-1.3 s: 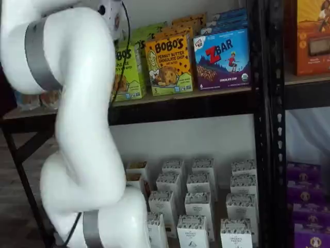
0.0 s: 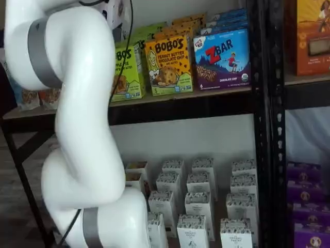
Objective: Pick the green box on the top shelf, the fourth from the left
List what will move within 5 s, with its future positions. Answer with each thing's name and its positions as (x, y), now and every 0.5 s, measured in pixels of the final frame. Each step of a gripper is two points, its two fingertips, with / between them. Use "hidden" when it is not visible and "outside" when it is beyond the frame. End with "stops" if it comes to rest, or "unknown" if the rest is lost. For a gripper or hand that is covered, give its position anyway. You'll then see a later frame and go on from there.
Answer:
robot gripper: (92, 43)/(120, 39) (94, 40)/(122, 36) (95, 42)/(123, 37) (97, 44)/(125, 39) (99, 47)/(127, 42) (100, 50)/(128, 46) (101, 53)/(128, 48) (102, 54)/(128, 49) stops

